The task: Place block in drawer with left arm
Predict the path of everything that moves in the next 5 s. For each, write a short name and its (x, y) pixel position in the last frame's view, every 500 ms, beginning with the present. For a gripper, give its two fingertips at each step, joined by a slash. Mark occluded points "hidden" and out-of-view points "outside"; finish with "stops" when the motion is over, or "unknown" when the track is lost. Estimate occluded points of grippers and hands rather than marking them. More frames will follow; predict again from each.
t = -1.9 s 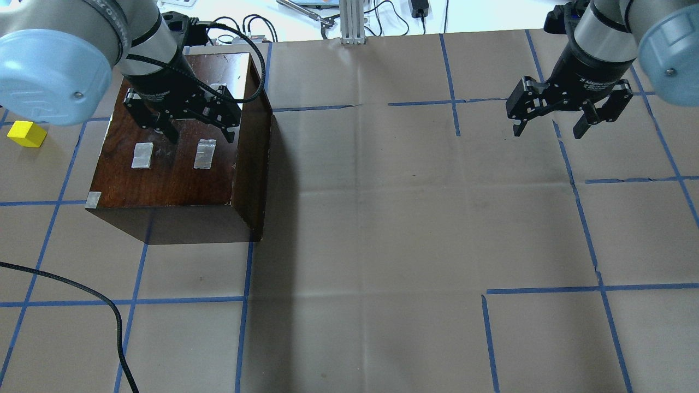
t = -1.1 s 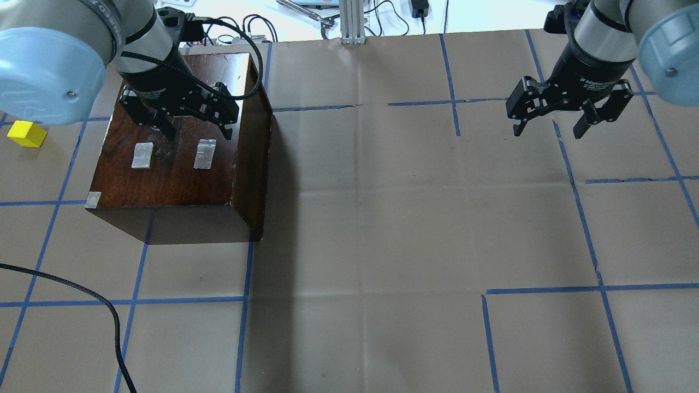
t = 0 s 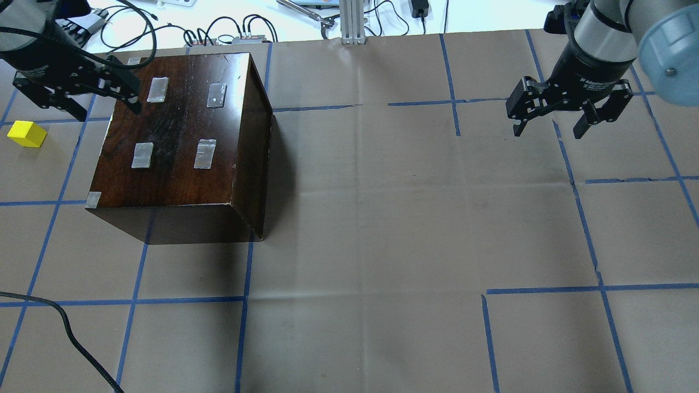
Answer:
robot's left gripper: (85, 116)/(135, 109) (33, 117)/(77, 108) (29, 126)/(63, 116) (47, 135)/(77, 123) (60, 143)/(87, 131) (70, 149)/(97, 137) (78, 152)/(104, 140) (85, 153)/(110, 142) (89, 154)/(115, 143) (89, 152)/(115, 141) (84, 149)/(110, 139)

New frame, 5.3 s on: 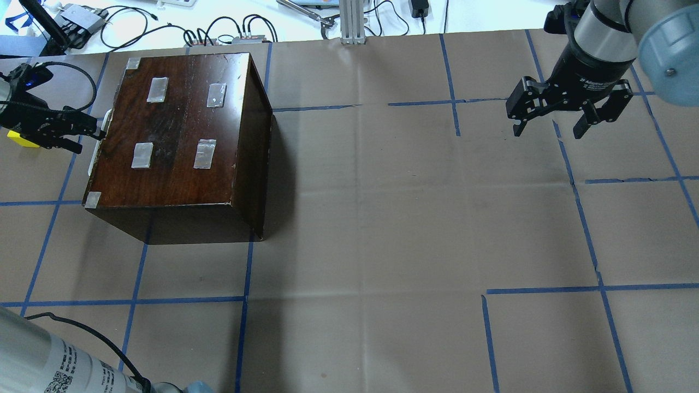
wooden drawer: (161, 144) (156, 144) (149, 145) (142, 145) (136, 145) (130, 145) (123, 146) (117, 147) (111, 147) (105, 147) (104, 147)
robot's left gripper: (83, 149)/(109, 139) (81, 149)/(107, 139) (72, 153)/(100, 144) (61, 154)/(90, 145) (54, 152)/(83, 144) (45, 150)/(75, 142) (34, 153)/(65, 144) (28, 154)/(60, 146) (15, 153)/(48, 145) (3, 146)/(38, 138) outside/(21, 125)

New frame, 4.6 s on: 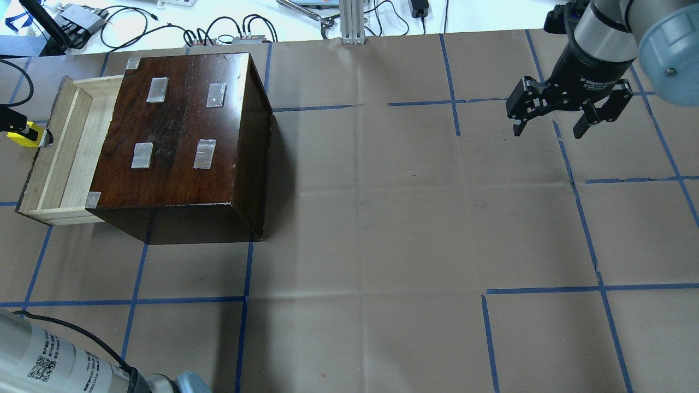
yellow block: (27, 134) (27, 134) (27, 134) (27, 134) (27, 134) (27, 134) (22, 131) (10, 123) (1, 116) (7, 109) (14, 103)
robot's left gripper: (1, 144)/(36, 137) outside/(16, 121) outside outside outside/(1, 105) outside/(27, 121) (11, 133)/(37, 130) (10, 131)/(26, 130) outside outside outside

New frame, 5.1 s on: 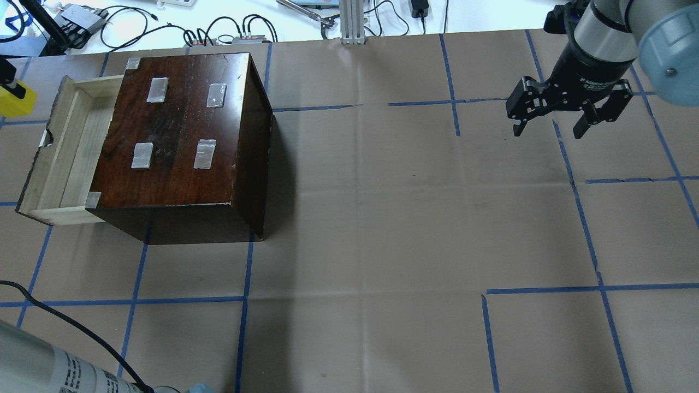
yellow block: (15, 102) (43, 113) (72, 125) (100, 137) stops
robot's left gripper: outside/(22, 96) (66, 121)/(90, 116) (85, 135)/(109, 130) (66, 127)/(106, 119) (45, 115)/(89, 106) (69, 108)/(116, 96) (122, 112)/(170, 97) (157, 128)/(208, 114) (169, 141)/(222, 132) stops

